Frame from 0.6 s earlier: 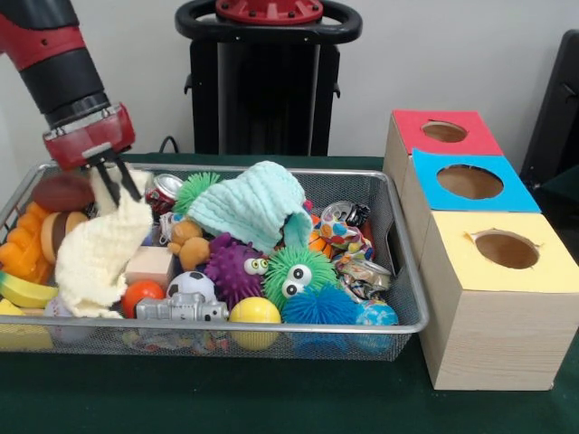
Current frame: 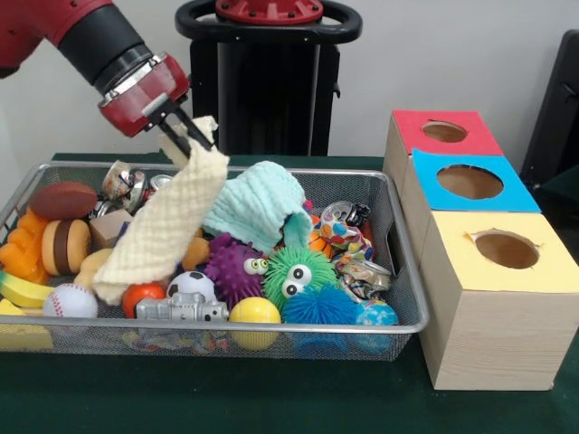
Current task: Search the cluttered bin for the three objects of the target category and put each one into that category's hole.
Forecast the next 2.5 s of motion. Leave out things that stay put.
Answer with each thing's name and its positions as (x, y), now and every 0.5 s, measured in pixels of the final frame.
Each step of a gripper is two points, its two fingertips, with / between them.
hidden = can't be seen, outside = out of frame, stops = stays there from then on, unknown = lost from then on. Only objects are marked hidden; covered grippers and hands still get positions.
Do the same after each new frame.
cream cloth: (165, 222) (230, 179) (258, 156) (280, 146) (289, 149) (289, 151)
mint green cloth: (254, 206) (255, 206) (258, 209) (262, 211) stops
gripper: (202, 159)/(201, 159) (246, 109)/(246, 110) (279, 74)/(279, 74) (300, 67)/(300, 67) (314, 74)/(314, 74) (312, 77)/(312, 77)

